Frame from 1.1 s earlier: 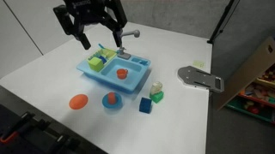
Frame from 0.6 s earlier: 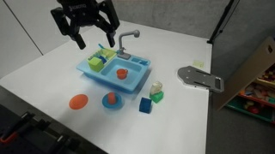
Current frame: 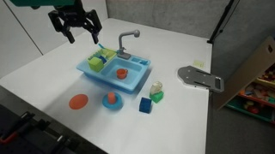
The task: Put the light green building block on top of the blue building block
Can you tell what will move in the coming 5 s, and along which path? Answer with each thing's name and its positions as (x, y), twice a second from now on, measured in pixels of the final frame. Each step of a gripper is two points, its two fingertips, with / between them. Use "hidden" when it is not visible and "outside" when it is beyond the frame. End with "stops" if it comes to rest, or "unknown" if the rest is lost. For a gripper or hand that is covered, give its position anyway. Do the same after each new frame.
light green cube block: (96, 64) (96, 64) (96, 64) (96, 64) (96, 64) (96, 64) (96, 64) (96, 64) (98, 62) (112, 70) (125, 79)
gripper: (96, 44)/(74, 43) (95, 50)/(77, 47) (96, 60)/(81, 56) (96, 61)/(81, 57) (97, 61)/(83, 57) (99, 60)/(85, 56) (101, 62)/(88, 58) (100, 65)/(92, 63) (101, 61)/(94, 58) (112, 62)/(105, 59) (132, 77)/(125, 72)

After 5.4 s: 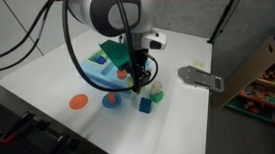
light green cube block: (136, 86) (142, 89) (146, 93) (147, 96) stops
gripper: (140, 88)/(134, 81) (142, 89)/(137, 82) (149, 97)/(145, 89) (149, 100)/(145, 93) (149, 101)/(146, 93) (149, 100)/(146, 92) (148, 102)/(145, 93) (152, 99)/(146, 85) (145, 92)/(137, 80) (130, 77)/(119, 67) (113, 57)/(101, 50)

